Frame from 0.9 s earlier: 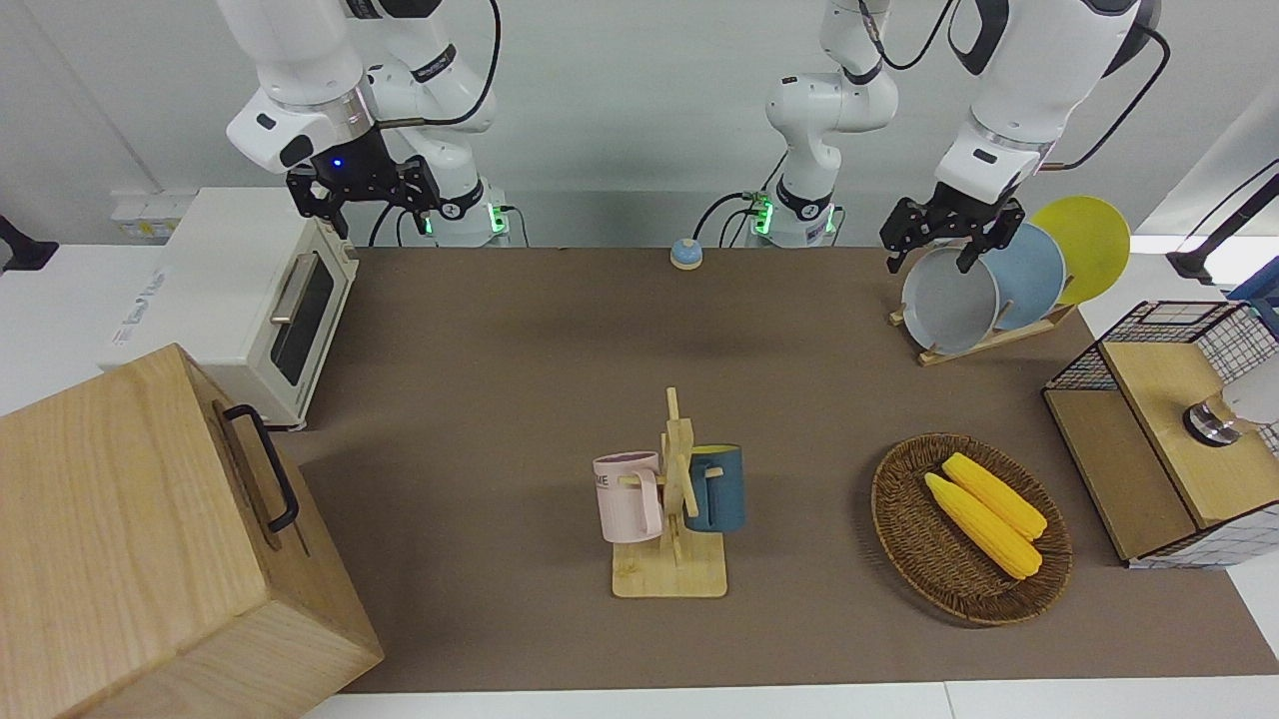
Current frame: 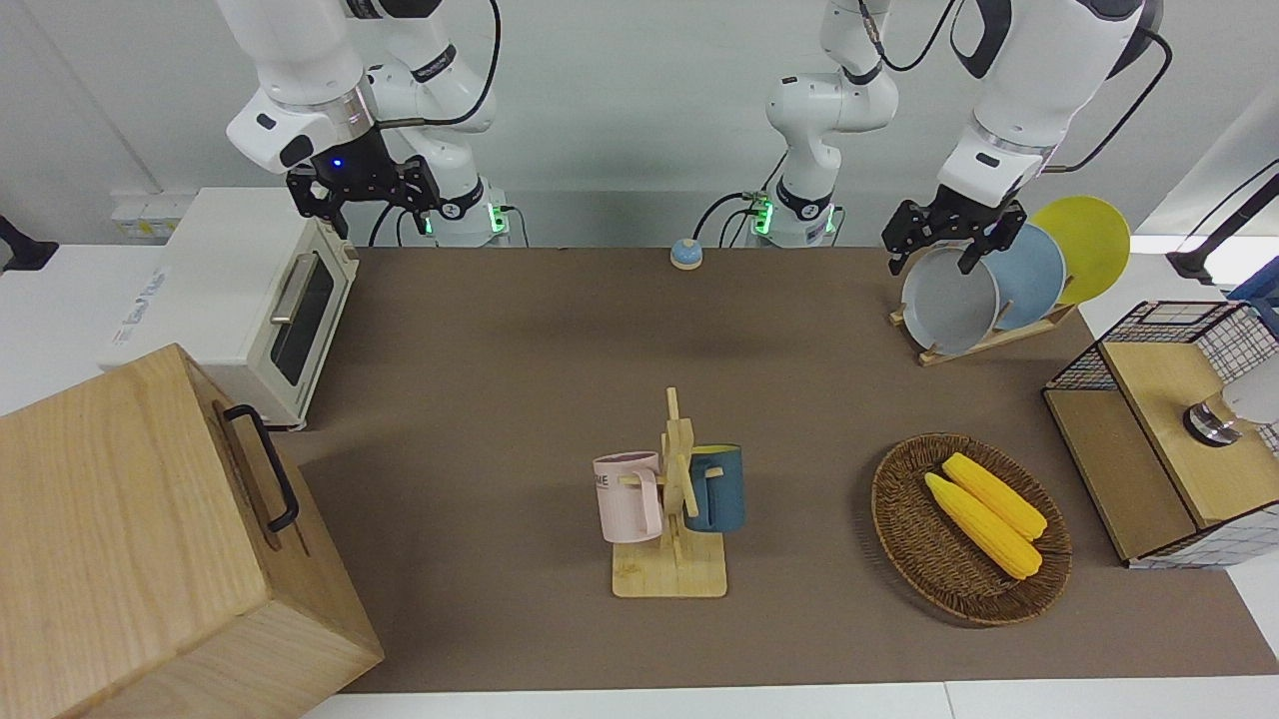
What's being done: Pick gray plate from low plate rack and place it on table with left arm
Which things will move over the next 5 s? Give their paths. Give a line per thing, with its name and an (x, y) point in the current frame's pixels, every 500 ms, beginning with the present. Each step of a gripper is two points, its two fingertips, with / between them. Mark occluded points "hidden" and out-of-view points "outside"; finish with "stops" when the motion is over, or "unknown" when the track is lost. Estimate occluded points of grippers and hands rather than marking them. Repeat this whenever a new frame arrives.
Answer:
gray plate: (949, 300) (949, 300) (949, 300) (949, 300) (949, 300) (949, 300) (949, 300) (949, 300) (949, 300) (955, 295) (971, 278)
robot's left gripper: (897, 271)/(961, 269) (893, 263)/(955, 261) (880, 250)/(939, 247) (876, 244)/(933, 239) (932, 247)/(986, 235) (961, 244)/(1011, 229) (962, 267)/(1011, 250) (959, 276)/(1005, 260) (957, 282)/(989, 271) (975, 281)/(983, 278) (993, 257)/(1001, 254)

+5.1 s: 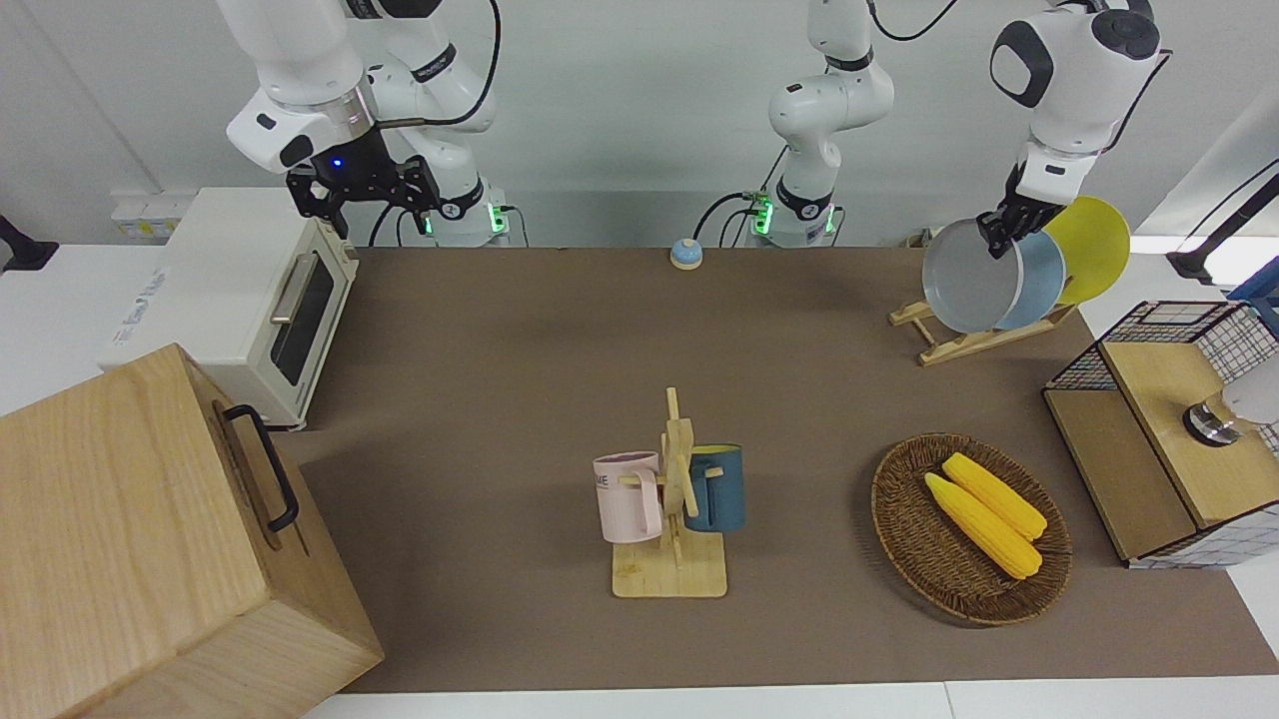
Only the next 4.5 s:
gray plate: (973, 276) (928, 287) (855, 306) (816, 313) (799, 328) (797, 337) (795, 346) stops
robot's left gripper: (995, 254)/(1003, 251) (957, 266)/(965, 264) (884, 290)/(892, 290) (845, 307)/(852, 310) (829, 323)/(834, 326) (820, 331)/(828, 336) (821, 335)/(839, 345) (868, 328)/(900, 338) (911, 297)/(968, 300) (928, 275)/(993, 277)

